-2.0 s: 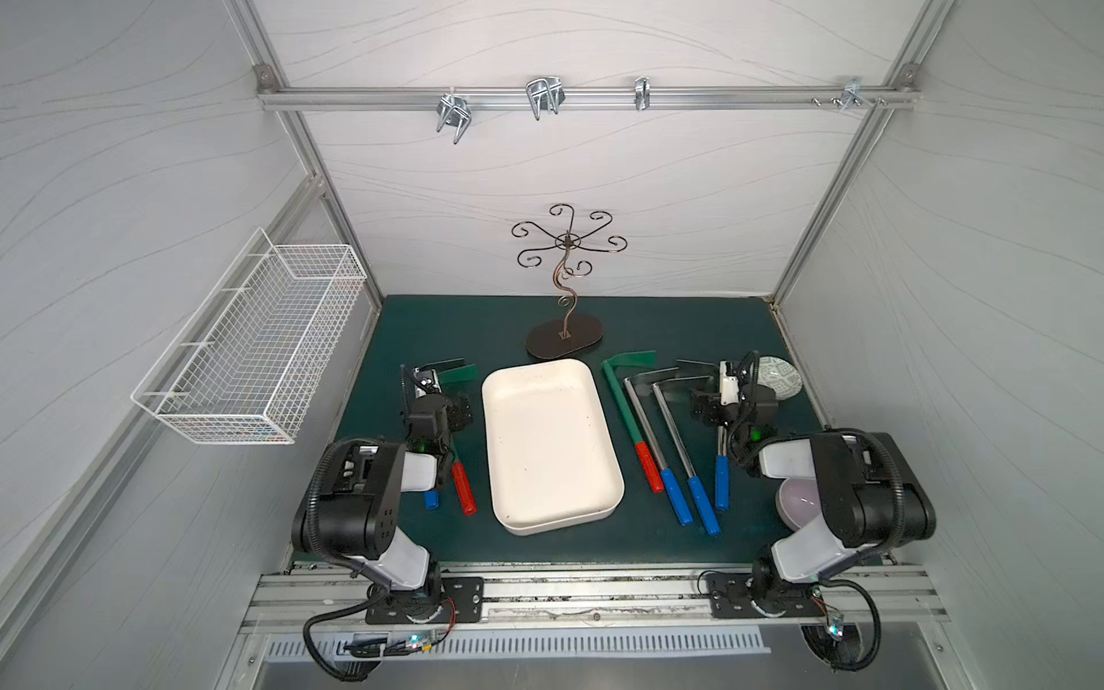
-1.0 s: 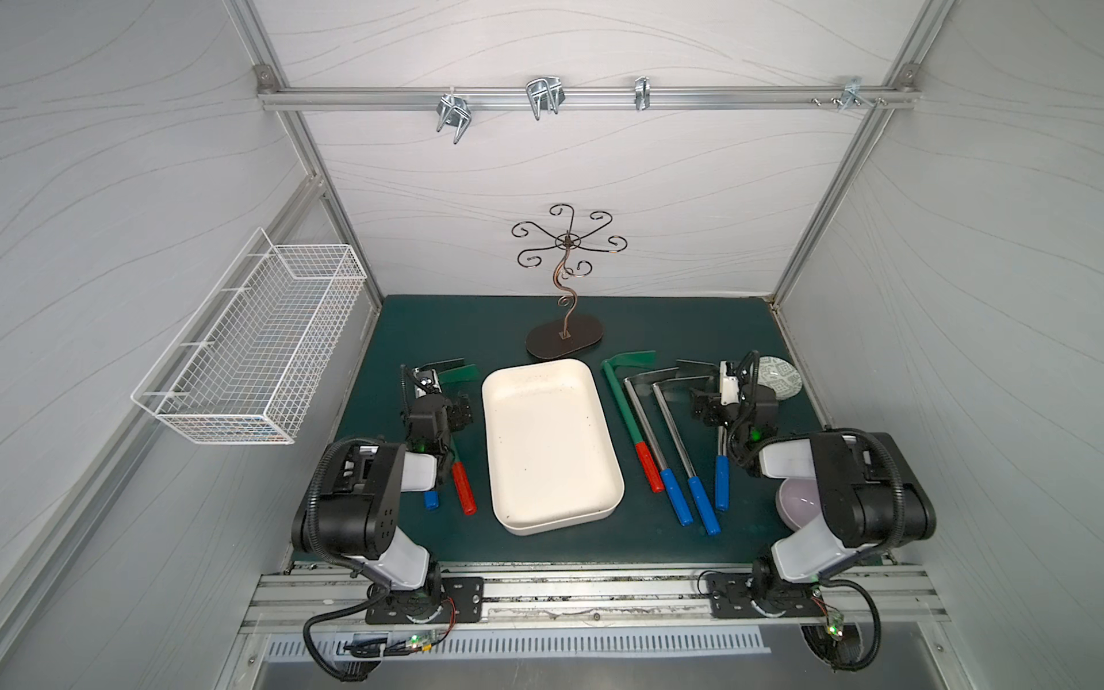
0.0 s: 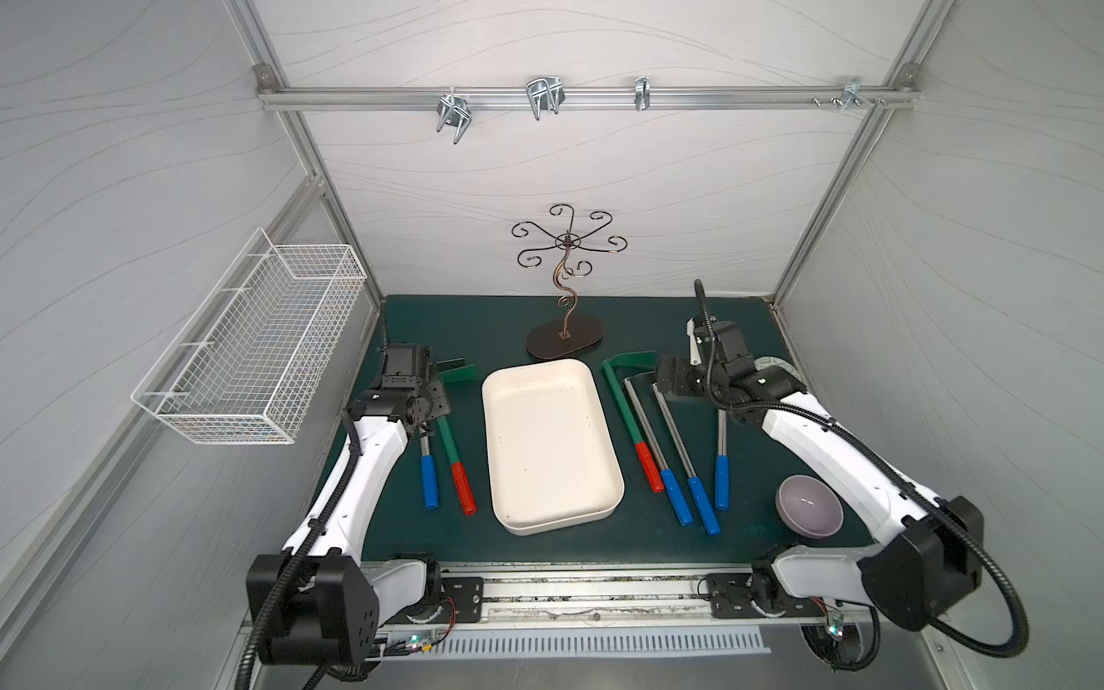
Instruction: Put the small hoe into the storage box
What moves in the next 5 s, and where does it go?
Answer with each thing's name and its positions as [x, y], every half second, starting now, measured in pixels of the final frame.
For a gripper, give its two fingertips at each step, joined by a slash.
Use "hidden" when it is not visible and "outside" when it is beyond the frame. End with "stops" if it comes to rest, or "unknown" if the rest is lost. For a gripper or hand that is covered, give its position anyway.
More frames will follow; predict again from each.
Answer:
green hoe with red handle: [452, 436] [452, 436] [452, 436] [452, 435] [448, 426] [475, 415] [515, 426] [522, 431] stops
left gripper: [426, 419]/[448, 411] [433, 433]/[459, 426] [433, 431]/[461, 424] [442, 426]/[454, 423] [436, 421]/[448, 417] [464, 407]/[477, 403] [504, 417]/[517, 414] [511, 423]/[523, 420] [509, 423]/[521, 422] [506, 423]/[525, 422] [496, 415]/[524, 413]
right gripper: [661, 388]/[662, 364] [668, 412]/[669, 388] [662, 414]/[664, 390] [662, 414]/[664, 390] [669, 412]/[671, 386] [676, 415]/[678, 388] [676, 419]/[678, 391] [675, 420]/[677, 392] [673, 421]/[675, 393] [670, 421]/[671, 394] [663, 420]/[664, 394]

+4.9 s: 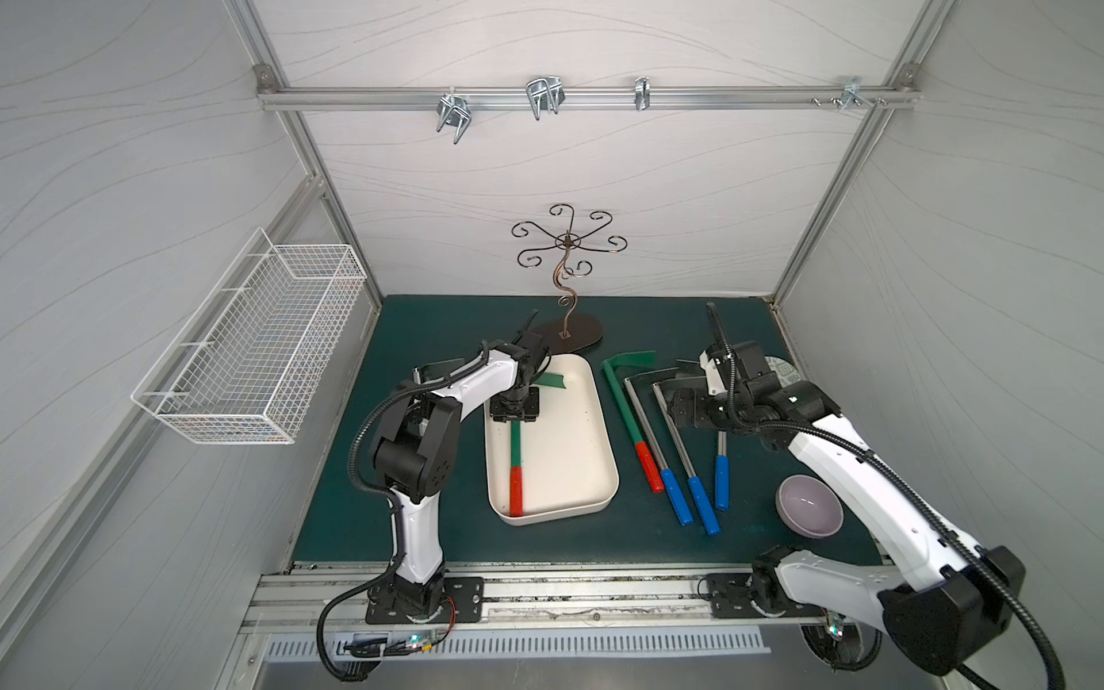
green hoe with red handle: [631, 419] [631, 419] [631, 419] [631, 419] [630, 418] [634, 414] [638, 414] [612, 428] [591, 435] [588, 430] [585, 439]
left gripper: [502, 421]/[531, 421] [478, 398]/[502, 392] [470, 411]/[492, 404] [465, 414]/[487, 407] [464, 414]/[486, 407] [464, 414]/[486, 407] [485, 411]/[491, 391] [520, 404]/[529, 385] [543, 396]/[555, 375] stops
right gripper: [668, 421]/[669, 395] [652, 417]/[649, 392] [629, 419]/[645, 407] [616, 419]/[640, 412] [619, 420]/[634, 415] [627, 418]/[639, 411] [626, 408]/[637, 399] [597, 418]/[604, 409] [576, 424]/[582, 416] [575, 420]/[580, 411] [570, 427]/[575, 419]

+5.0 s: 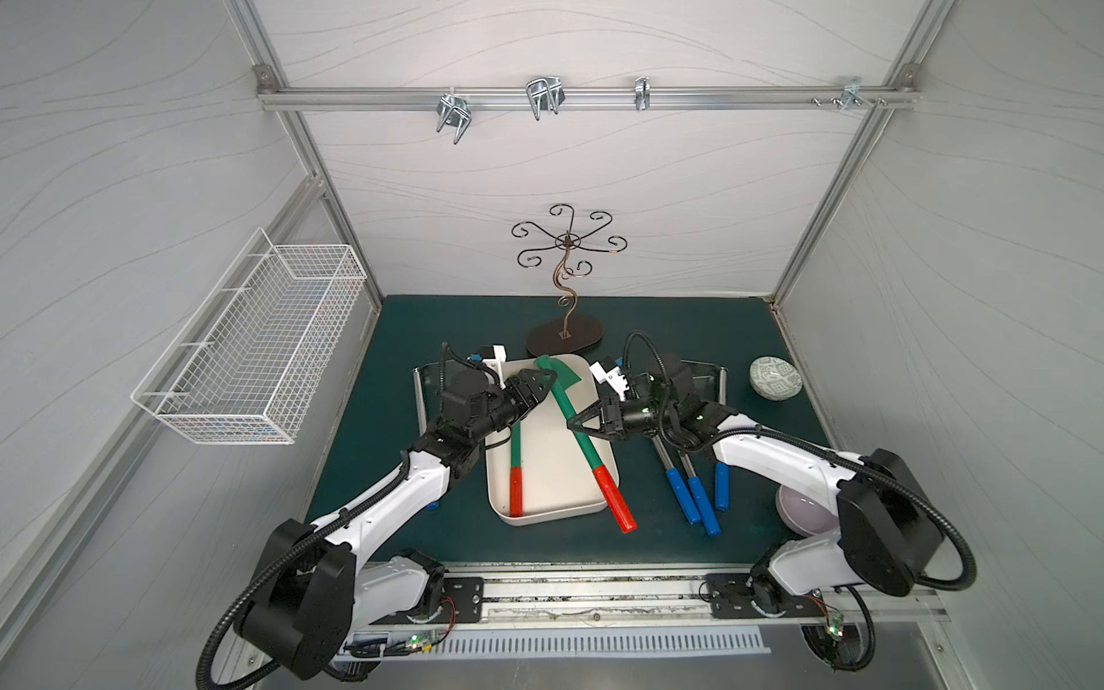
green hoe with red handle: [585, 440] [578, 445] [570, 445] [561, 439] [561, 432] [561, 425] [559, 418] [560, 420] [557, 430] stops
left gripper: [542, 395]/[555, 374] [549, 398]/[561, 379] [550, 395]/[560, 381] [546, 393]/[556, 381] [554, 389]/[566, 382] [563, 384]/[576, 383] [564, 378]/[578, 378] [566, 380]/[579, 380] [564, 390]/[578, 390] [562, 394]/[578, 395] [562, 395]/[584, 398]
right gripper: [569, 428]/[574, 419] [562, 435]/[568, 424] [562, 431]/[569, 419] [625, 384]/[622, 371] [641, 399]/[636, 381] [656, 414]/[651, 390] stops

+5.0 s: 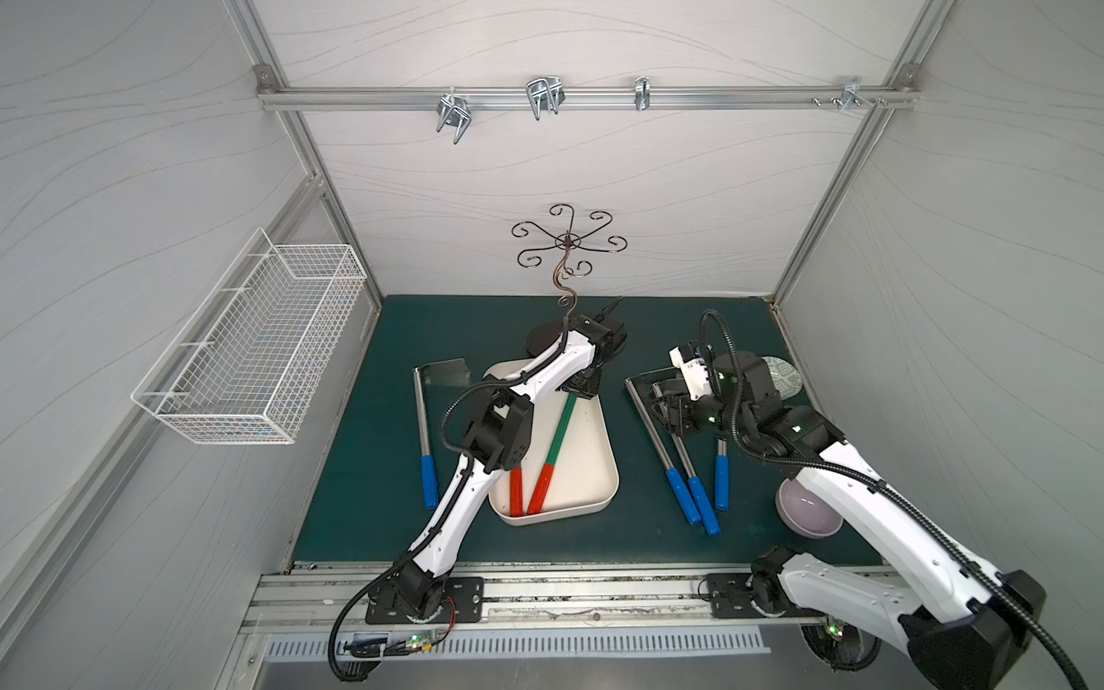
steel hoe with blue handle: [659, 443] [659, 443] [659, 443] [659, 443] [659, 443] [659, 443] [659, 443] [662, 442] [659, 443] [646, 461] [628, 450]
left gripper: [562, 395]/[585, 398] [528, 379]/[552, 378] [476, 404]/[500, 395] [460, 410]/[481, 397] [452, 412]/[473, 398] [452, 412]/[473, 398] [452, 412]/[473, 398] [455, 411]/[474, 396] [505, 411]/[514, 392] [580, 423]/[586, 402] [607, 424]/[611, 403]
right gripper: [657, 423]/[652, 398] [657, 423]/[652, 398] [650, 430]/[650, 405] [642, 425]/[655, 410] [636, 421]/[655, 411] [632, 418]/[652, 409] [637, 414]/[649, 407] [639, 411]/[651, 404] [639, 396]/[647, 388] [630, 396]/[635, 387] [622, 384]/[627, 375]

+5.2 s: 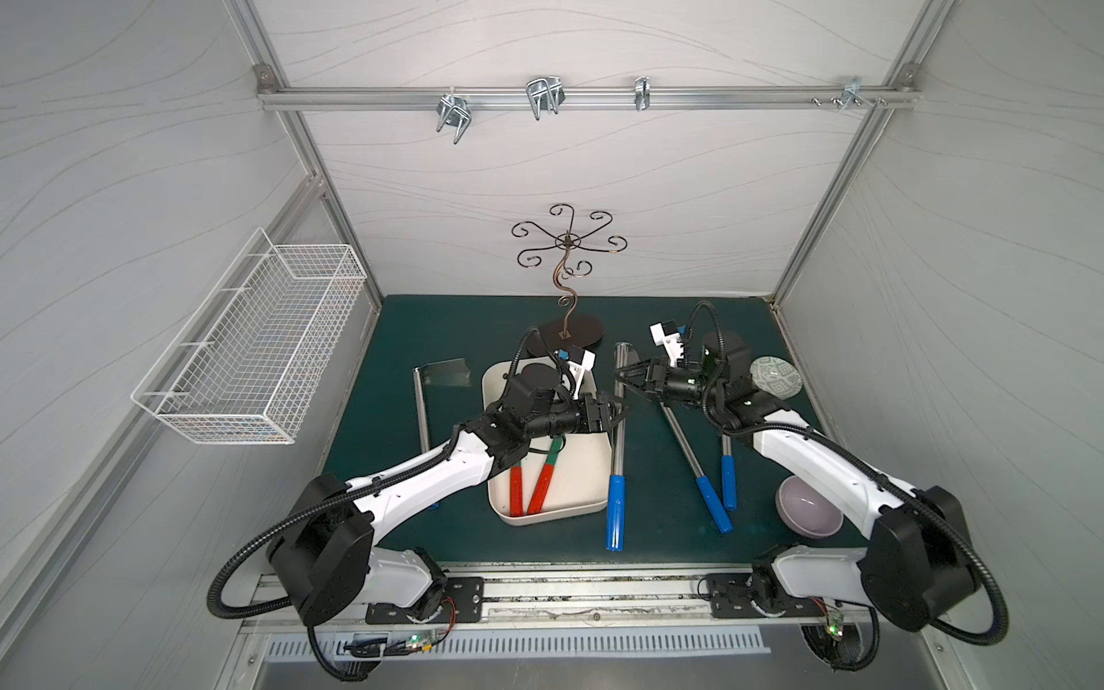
steel hoe with blue handle: [619, 445] [612, 442] [590, 431] [571, 417] [570, 412] [569, 411] [567, 410] [563, 411] [560, 420] [559, 431] [560, 436]
left gripper: [619, 424]/[623, 404] [614, 422]/[618, 408] [592, 414]/[599, 405] [571, 406]/[583, 403] [570, 407]/[583, 408] [569, 407]/[582, 409] [568, 407]/[580, 408] [564, 406]/[577, 408] [561, 413]/[575, 414] [561, 421]/[574, 423] [561, 427]/[574, 429]
right gripper: [618, 378]/[623, 369] [616, 379]/[619, 367] [628, 373]/[624, 358] [646, 378]/[638, 362] [654, 401]/[647, 384] [653, 409]/[646, 393] [652, 413]/[645, 398] stops

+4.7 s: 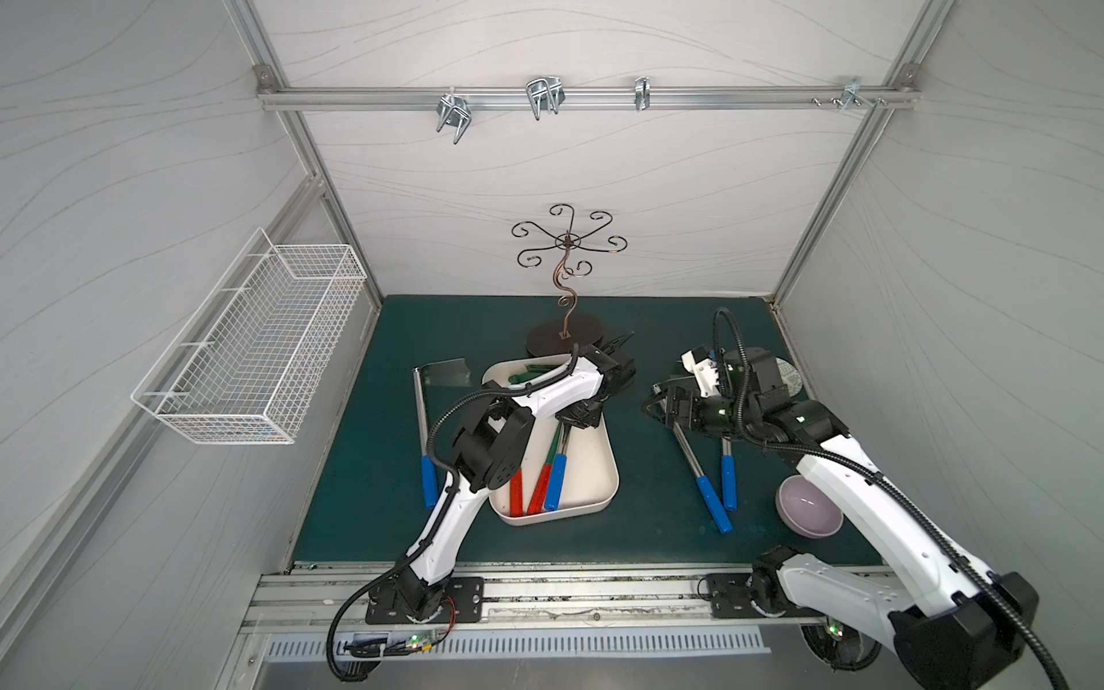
left gripper: [561, 424]/[573, 426] [561, 429]/[574, 431] [559, 430]/[578, 433] [559, 418]/[584, 425] [559, 418]/[585, 425] [559, 416]/[586, 423] [559, 414]/[586, 421] [525, 401]/[551, 402] [453, 411]/[478, 403] [403, 427]/[436, 413] [407, 425]/[436, 416]

